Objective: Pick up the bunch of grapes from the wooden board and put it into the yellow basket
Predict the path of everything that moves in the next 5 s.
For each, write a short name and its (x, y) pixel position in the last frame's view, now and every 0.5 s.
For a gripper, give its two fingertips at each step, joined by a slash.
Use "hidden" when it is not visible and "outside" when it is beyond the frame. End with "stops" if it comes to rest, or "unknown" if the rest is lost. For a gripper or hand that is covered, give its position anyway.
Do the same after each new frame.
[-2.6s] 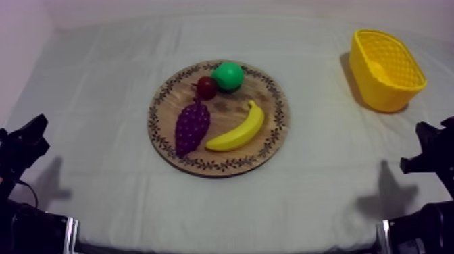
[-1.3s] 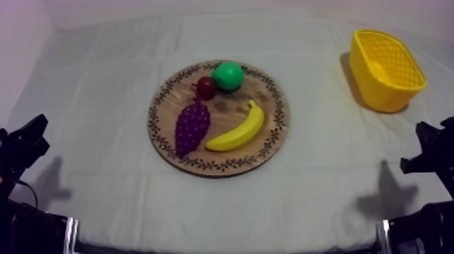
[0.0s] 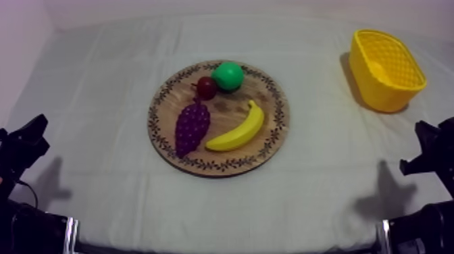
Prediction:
robot's right gripper: (423, 128)/(423, 128) (416, 90)/(416, 90) (374, 12)/(374, 12) outside outside (196, 24)/(198, 24) (179, 59)/(200, 53) (162, 77)/(220, 60) (169, 103)/(222, 87) (173, 120)/(220, 104) (171, 129)/(214, 112)

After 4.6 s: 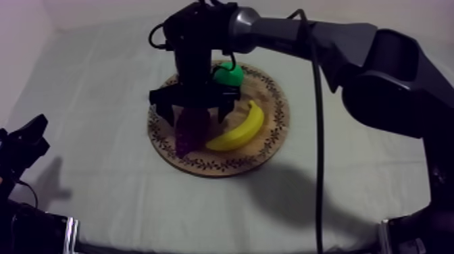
purple bunch of grapes: (192, 128) (192, 128) (202, 107) (250, 75) (321, 34) (382, 25) (407, 36) (401, 48) (388, 61) (380, 68) (379, 67)
robot's right gripper: (172, 122)/(219, 107) (173, 127)/(208, 113) (185, 107)/(218, 94) (230, 66)/(266, 55) (308, 18)/(341, 13) (373, 16)/(402, 13) (401, 29)/(426, 28) (391, 39)/(416, 39) (376, 56)/(401, 55) (385, 36)/(419, 37) (418, 32)/(446, 34)

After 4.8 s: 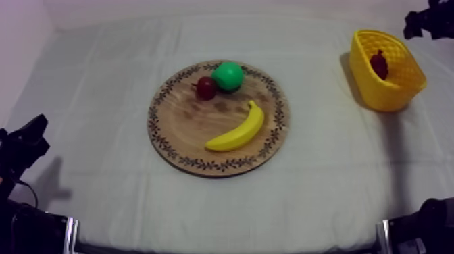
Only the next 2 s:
robot's right gripper: (409, 27)/(439, 30) (428, 45)/outside (429, 90)/(450, 88) (419, 125)/(428, 123) (421, 126)/(421, 126)

